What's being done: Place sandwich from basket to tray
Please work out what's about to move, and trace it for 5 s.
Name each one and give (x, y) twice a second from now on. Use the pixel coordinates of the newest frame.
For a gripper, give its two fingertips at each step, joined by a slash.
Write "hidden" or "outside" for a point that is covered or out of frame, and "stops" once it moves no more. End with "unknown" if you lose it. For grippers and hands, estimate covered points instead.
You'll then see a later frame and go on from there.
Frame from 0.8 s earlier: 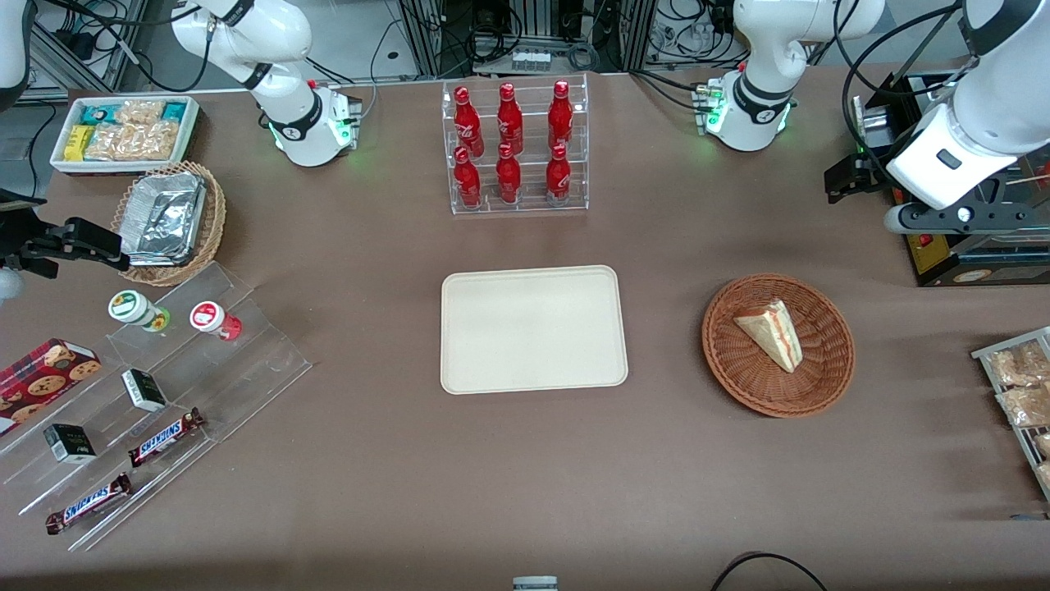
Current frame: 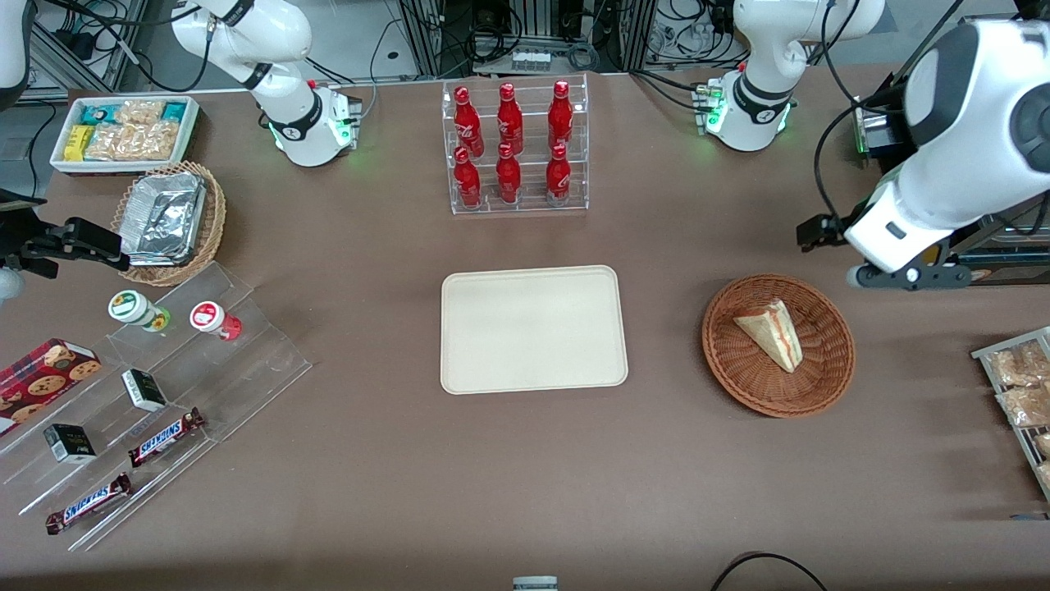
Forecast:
triangular sandwich: (773, 333) (773, 333) (773, 333) (773, 333) (773, 333) (773, 333) (774, 332) (738, 324) (661, 325) (585, 328) (551, 329)
gripper: (807, 245)/(868, 245) (791, 289)/(845, 285) (778, 313)/(823, 294) (773, 334)/(804, 303) (765, 336)/(795, 306) (758, 334)/(786, 306) (765, 320)/(775, 310) (744, 304)/(750, 300) (649, 302)/(656, 299) (576, 303)/(583, 302) (539, 310)/(546, 309)

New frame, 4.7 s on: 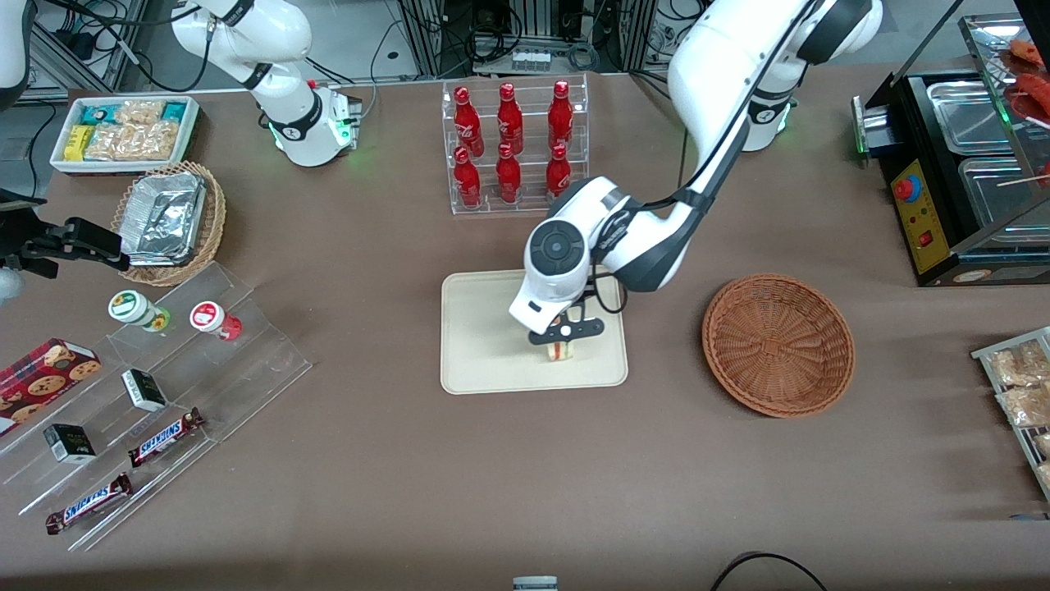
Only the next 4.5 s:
triangular sandwich: (559, 328) (545, 330) (531, 332) stops
gripper: (556, 305)/(563, 304) (530, 309)/(537, 308) (524, 311)/(531, 310) (528, 316)/(535, 315) (511, 321)/(544, 312) (516, 316)/(564, 304) (584, 323)/(638, 324) (659, 332)/(716, 336) (740, 316)/(800, 319) (775, 279)/(837, 281)

